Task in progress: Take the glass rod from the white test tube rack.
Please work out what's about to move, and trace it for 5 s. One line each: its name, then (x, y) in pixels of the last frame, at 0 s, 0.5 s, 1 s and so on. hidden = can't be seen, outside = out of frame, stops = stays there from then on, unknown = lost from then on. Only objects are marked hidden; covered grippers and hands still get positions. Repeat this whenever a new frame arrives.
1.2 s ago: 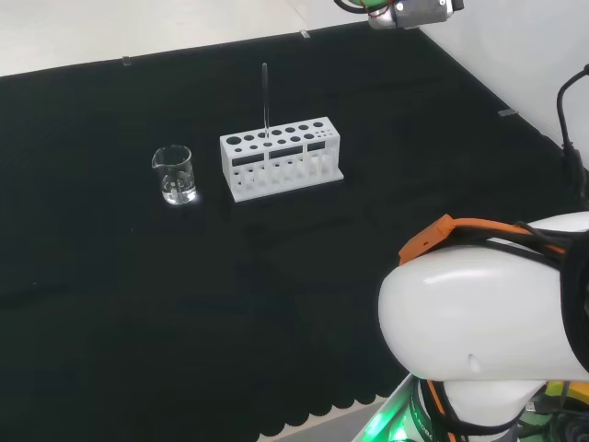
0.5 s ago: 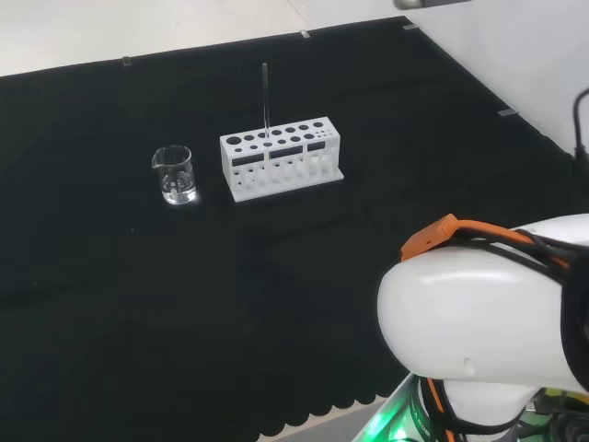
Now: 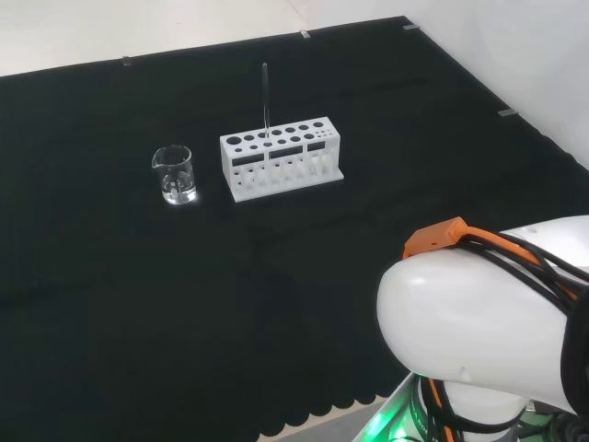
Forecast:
robot's hand: outside outside outside outside outside outside outside (248, 0) (250, 10) (253, 21) (251, 49)

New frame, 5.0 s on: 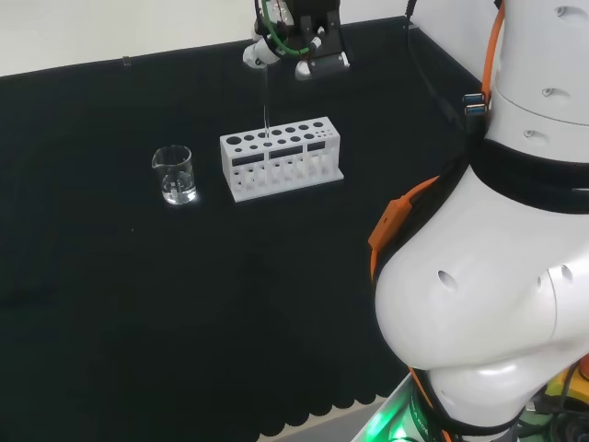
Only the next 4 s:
clear glass rod: (267, 122) (267, 122) (267, 122) (267, 122) (268, 122) (267, 121) (263, 111) (259, 81) (255, 36)
robot's hand: (251, 49) (252, 67) (254, 72) (257, 75) (258, 78) (258, 80) (248, 57) (242, 36) outside

